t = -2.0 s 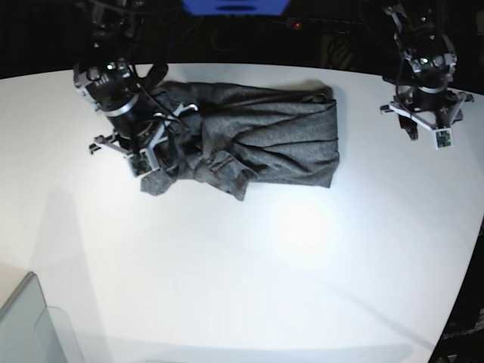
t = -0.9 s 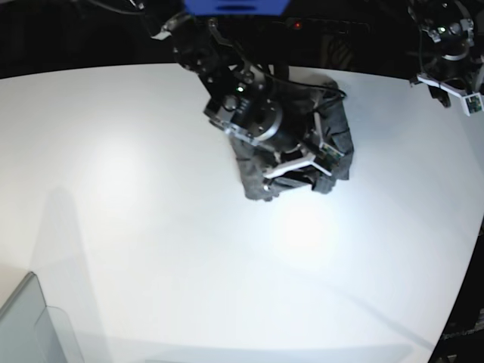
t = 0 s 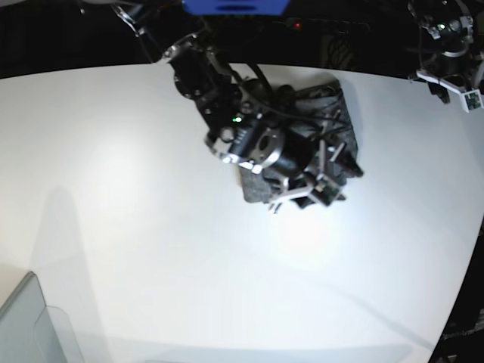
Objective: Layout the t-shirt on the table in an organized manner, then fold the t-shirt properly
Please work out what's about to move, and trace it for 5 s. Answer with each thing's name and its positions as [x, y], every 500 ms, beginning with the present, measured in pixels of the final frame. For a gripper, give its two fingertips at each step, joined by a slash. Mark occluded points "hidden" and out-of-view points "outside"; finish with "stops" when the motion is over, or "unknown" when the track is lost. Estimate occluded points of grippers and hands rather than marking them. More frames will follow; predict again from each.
robot's left gripper: [465, 94]/[444, 99] [457, 96]/[436, 102] [460, 100]/[440, 106] [461, 99]/[440, 105] [461, 99]/[440, 105] [461, 99]/[440, 105] [461, 100]/[441, 105] [464, 97]/[444, 102] [464, 97]/[444, 102] [465, 97]/[445, 102] [421, 165]/[400, 172]
robot's right gripper: [361, 170]/[346, 191] [296, 143]/[271, 163] [318, 122]/[296, 145] [316, 120]/[294, 142] [313, 127]/[296, 143] [325, 117]/[314, 132] [322, 117]/[310, 131] [325, 136]/[324, 138] [371, 95]/[370, 97] [371, 80]/[363, 97] [305, 92]/[293, 111]

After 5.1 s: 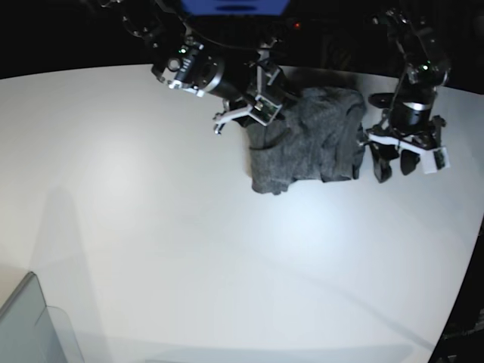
grey t-shirt: [304, 137] [304, 137] [304, 137] [306, 137] [312, 138] [316, 138] [319, 138] [322, 138] [318, 141] [290, 149] [245, 143]
robot's left gripper: [402, 172]/[380, 178] [363, 169]/[342, 173] [359, 171]/[339, 175] [339, 174]/[328, 176] [366, 188]/[365, 188] [368, 170]/[367, 171] [388, 154]/[363, 163] [390, 134]/[366, 147] [360, 138]/[338, 150] [329, 165]/[325, 166] [265, 205]/[262, 202]
robot's right gripper: [296, 94]/[284, 112] [283, 96]/[269, 113] [283, 95]/[269, 112] [282, 92]/[268, 109] [275, 94]/[262, 110] [276, 97]/[263, 114] [276, 97]/[263, 114] [276, 97]/[263, 113] [275, 95]/[262, 111] [230, 119]/[214, 133] [157, 157]/[139, 164]

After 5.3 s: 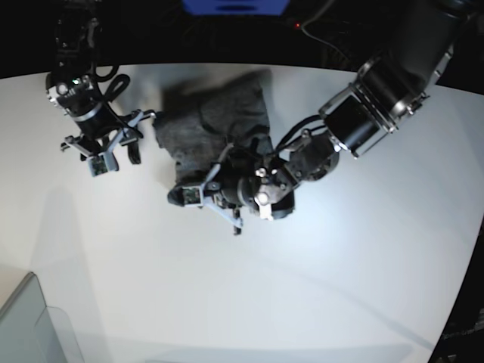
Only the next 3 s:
grey t-shirt: [217, 140] [216, 147] [215, 152] stops
robot's left gripper: [211, 178]/[210, 173] [194, 182]/[195, 176] [207, 258]/[205, 208] [322, 278]/[281, 239] [424, 128]/[400, 122] [365, 19]/[365, 19] [327, 16]/[327, 16]
robot's right gripper: [140, 159]/[121, 165] [130, 157]/[112, 162] [131, 157]/[113, 161] [113, 142]/[95, 144] [25, 98]/[10, 90] [80, 26]/[72, 20] [142, 16]/[142, 15]

